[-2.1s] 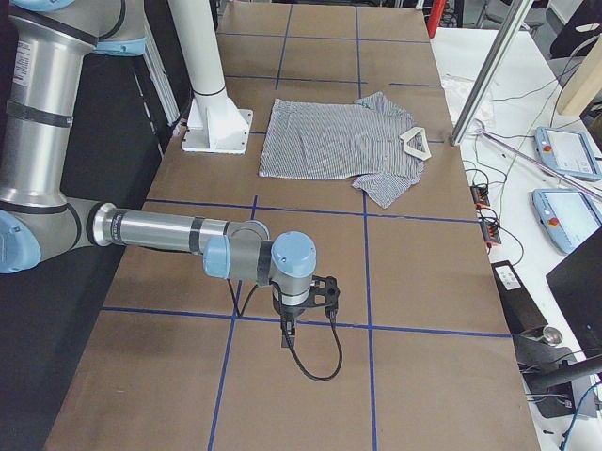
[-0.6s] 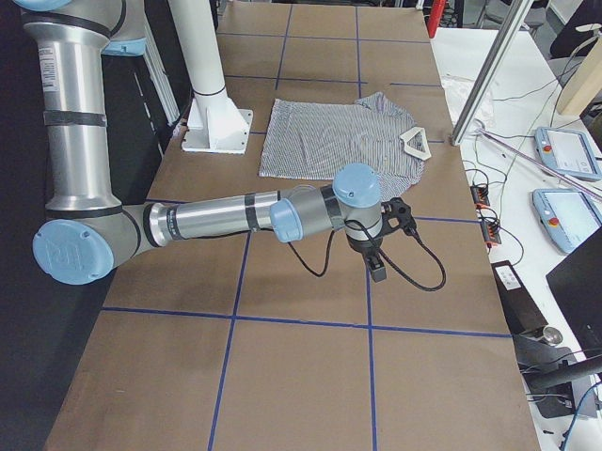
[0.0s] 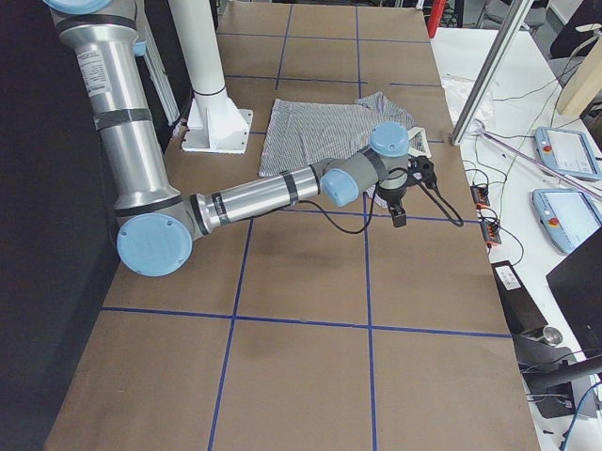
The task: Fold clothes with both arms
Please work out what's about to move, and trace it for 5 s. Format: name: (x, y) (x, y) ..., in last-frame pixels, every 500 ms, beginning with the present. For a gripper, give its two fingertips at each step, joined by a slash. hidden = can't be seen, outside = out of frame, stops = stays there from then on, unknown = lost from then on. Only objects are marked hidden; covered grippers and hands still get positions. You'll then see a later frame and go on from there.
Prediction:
robot's right gripper: (387, 200)/(397, 226) (393, 177)/(396, 197) (391, 185)/(393, 199) (386, 193)/(388, 205) (385, 198)/(386, 209) (384, 200)/(385, 209) (383, 201)/(384, 209) (385, 197)/(385, 197) (384, 167)/(384, 167) (382, 149)/(381, 149) (383, 138)/(381, 147)

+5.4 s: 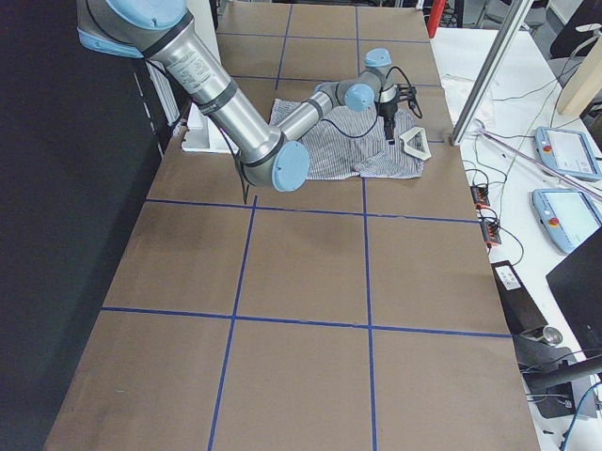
robot's left gripper: outside (375, 6)/(368, 13) (377, 51)/(376, 56) (383, 81)/(383, 87) (384, 89)/(385, 94) (380, 93)/(381, 98) (380, 95)/(380, 98) (380, 97)/(380, 97) (382, 95)/(382, 96) (384, 96)/(384, 96) (380, 109)/(380, 110)
robot's right gripper: (395, 130)/(395, 146) (406, 161)/(414, 182) (403, 191)/(415, 216) (403, 194)/(414, 219) (402, 196)/(413, 221) (401, 198)/(412, 223) (401, 198)/(412, 223) stops

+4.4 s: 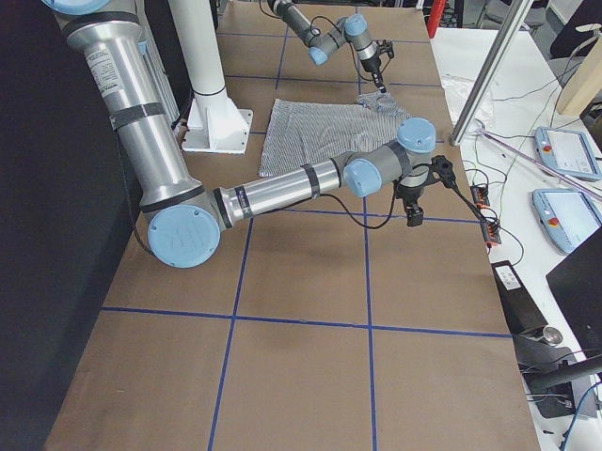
robot's left gripper: (384, 95)/(384, 95) (380, 108)/(380, 108) (382, 115)/(382, 115) (378, 111)/(380, 121) (361, 92)/(358, 103) (337, 84)/(333, 93) (310, 87)/(306, 96) (289, 98)/(287, 105) (284, 99)/(282, 106) stops
robot's right gripper: (400, 200)/(411, 225) (398, 201)/(409, 226) (397, 201)/(408, 226) (397, 195)/(406, 220) (372, 160)/(374, 183) (318, 148)/(315, 168) (294, 151)/(289, 169) (287, 148)/(282, 166) stops

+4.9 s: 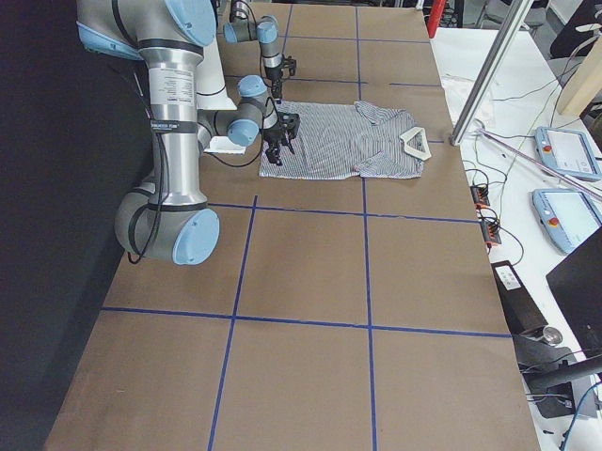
robot's left gripper: (281, 102)/(280, 106) (279, 104)/(279, 105) (279, 104)/(279, 105) (279, 105)/(279, 105) (282, 105)/(282, 105) (284, 104)/(284, 105) (284, 105)/(284, 105) (283, 105)/(283, 105) (281, 101)/(281, 101) (269, 73)/(269, 73) (283, 59)/(283, 59)
robot's right gripper: (286, 147)/(281, 165) (286, 147)/(281, 166) (283, 147)/(278, 163) (277, 157)/(273, 169) (274, 165)/(270, 177) (271, 168)/(267, 178) (266, 169)/(263, 177) (263, 172)/(263, 174) (265, 162)/(264, 163) (257, 127)/(257, 128) (270, 113)/(270, 114)

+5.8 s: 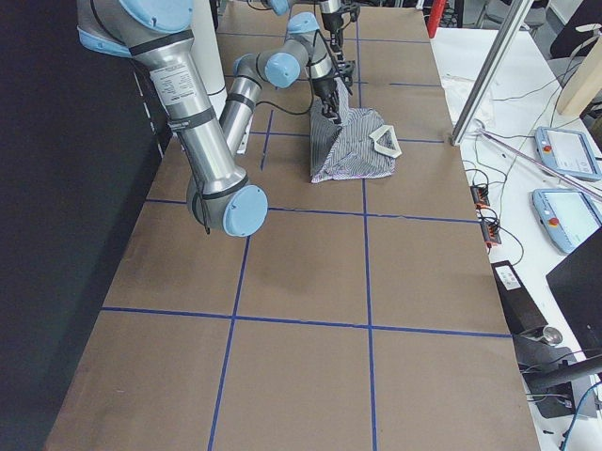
robot's left gripper: (347, 65)/(347, 66) (363, 82)/(363, 82) (370, 95)/(369, 95) (369, 98)/(369, 98) (369, 97)/(369, 99) (357, 81)/(353, 91) (324, 95)/(320, 103) (312, 107)/(311, 112) (314, 107)/(313, 111) stops
robot's right gripper: (347, 128)/(347, 128) (374, 147)/(374, 147) (384, 166)/(384, 166) (387, 170)/(387, 171) (387, 173)/(387, 175) (386, 158)/(386, 173) stops

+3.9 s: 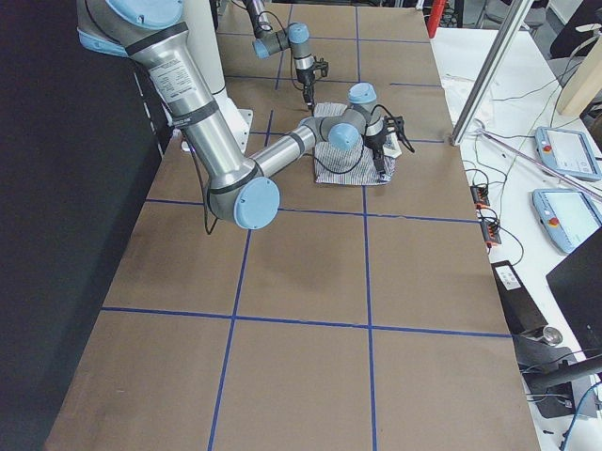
striped polo shirt: (354, 145) (354, 145) (354, 145) (355, 141) (357, 134) (364, 126) (382, 112) (385, 111) stops
robot's left gripper: (313, 107)/(312, 112) (318, 105)/(316, 110) (318, 107)/(317, 111) (317, 109)/(317, 109) (335, 96)/(335, 96) (372, 83)/(372, 83) (406, 80)/(406, 81) (410, 70)/(407, 78) (407, 64)/(401, 77) stops
robot's right gripper: (382, 156)/(383, 174) (382, 156)/(383, 174) (382, 156)/(383, 174) (382, 156)/(383, 174) (382, 156)/(383, 174) (382, 154)/(383, 172) (380, 151)/(380, 170) (373, 141)/(371, 159) (380, 131)/(374, 142) (386, 128)/(380, 139) (387, 130)/(381, 140)

